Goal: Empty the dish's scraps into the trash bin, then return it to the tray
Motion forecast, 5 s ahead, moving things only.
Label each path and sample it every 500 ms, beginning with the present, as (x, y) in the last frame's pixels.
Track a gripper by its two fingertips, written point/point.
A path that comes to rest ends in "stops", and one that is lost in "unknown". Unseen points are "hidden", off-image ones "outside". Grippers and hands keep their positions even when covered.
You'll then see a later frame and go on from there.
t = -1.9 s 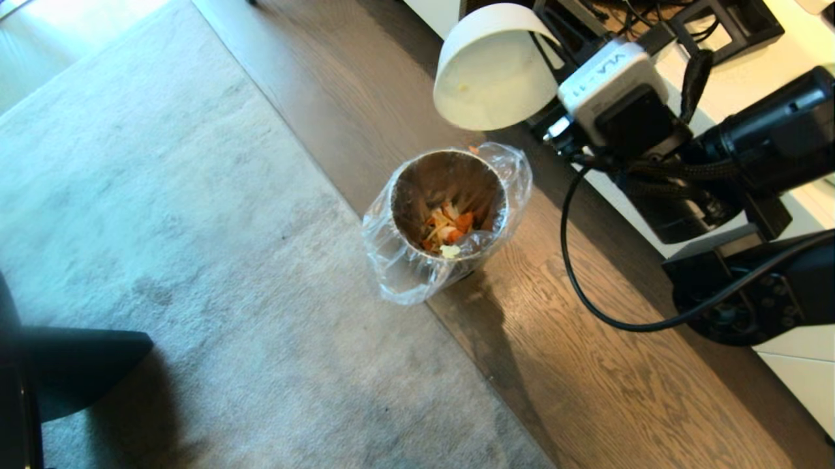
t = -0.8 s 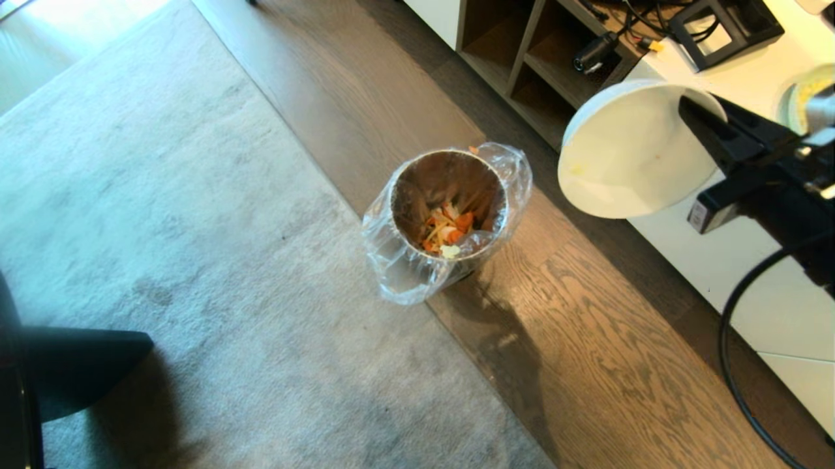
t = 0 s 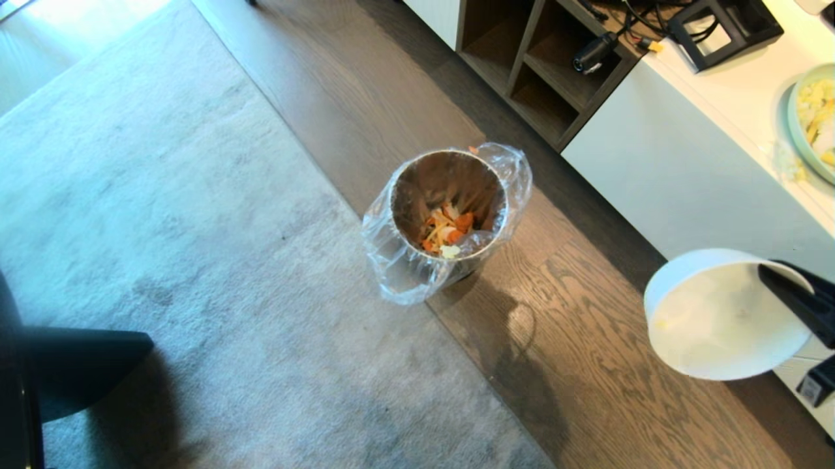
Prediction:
white bowl: (728, 314) (763, 384) (797, 453) (798, 462) stops
robot's right gripper: (762, 268)/(766, 266) (809, 366)/(812, 365) outside outside outside stops

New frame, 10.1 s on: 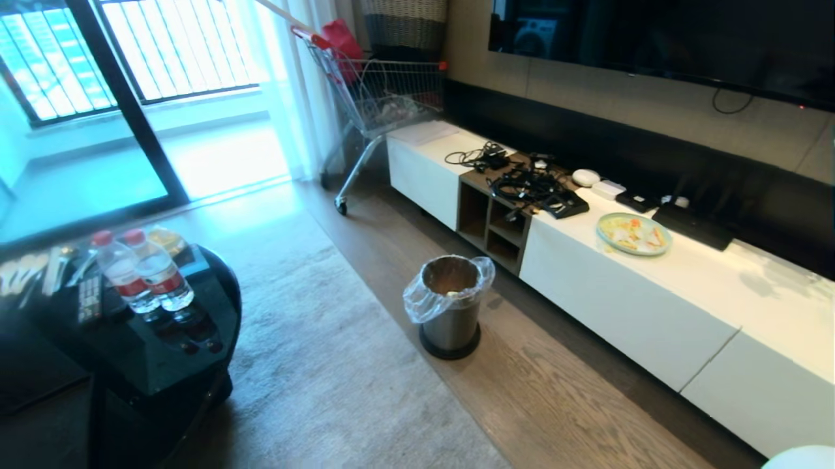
white bowl: (806, 464) (806, 464) (806, 464) (806, 464) (806, 464) (806, 464) (806, 464) (806, 464) (806, 464) (810, 459) (802, 426)

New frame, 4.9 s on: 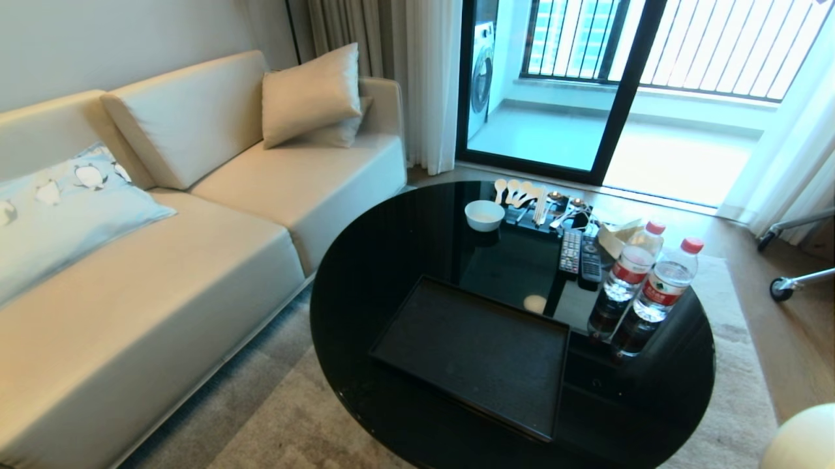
white bowl: (815, 452) (765, 354) (606, 324) (524, 329) (509, 341) (506, 332) (506, 328) (513, 335) stops
robot's right gripper: outside (778, 307)/(781, 305) (608, 285)/(610, 284) (544, 315)/(547, 315) (538, 348)/(540, 348) (527, 332)/(529, 333) (531, 334)/(533, 335) (537, 343)/(538, 344) (538, 343)/(542, 345) (526, 331)/(558, 344) (534, 307)/(580, 319)

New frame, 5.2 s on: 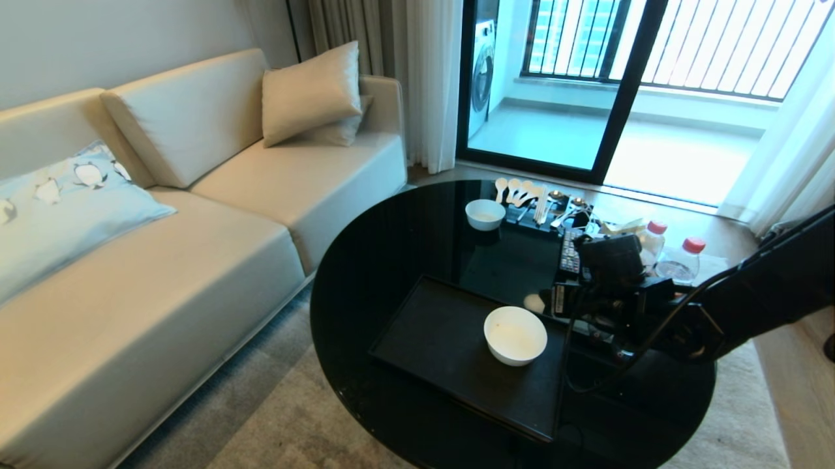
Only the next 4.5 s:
robot's right gripper: (542, 294)/(592, 298) (586, 264)/(632, 254) (638, 262)/(640, 262) (710, 265)/(712, 265) (833, 337)/outside outside outside outside stops

